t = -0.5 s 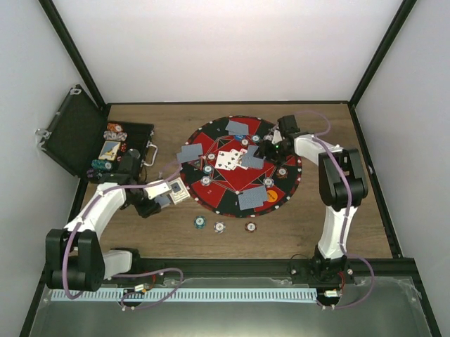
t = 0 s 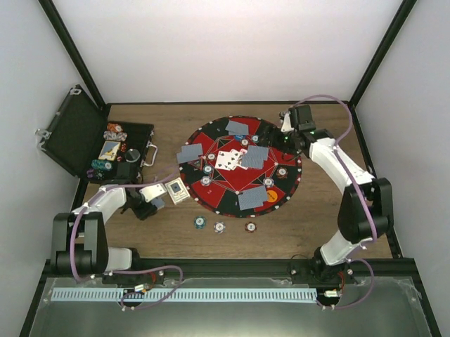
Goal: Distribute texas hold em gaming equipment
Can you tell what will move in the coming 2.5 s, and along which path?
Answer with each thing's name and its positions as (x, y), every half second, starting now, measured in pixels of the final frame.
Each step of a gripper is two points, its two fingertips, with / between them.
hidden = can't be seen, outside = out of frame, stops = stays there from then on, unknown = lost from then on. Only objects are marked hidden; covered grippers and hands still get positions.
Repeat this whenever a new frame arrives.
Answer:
robot's left gripper: (147, 200)/(155, 212) (148, 195)/(161, 214) (146, 156)/(167, 169) (137, 155)/(162, 160) (123, 155)/(150, 153) (123, 153)/(149, 151)
robot's right gripper: (258, 139)/(276, 144) (265, 139)/(288, 145) (294, 148)/(320, 157) (306, 152)/(332, 160) (302, 153)/(328, 157) (302, 150)/(328, 153)

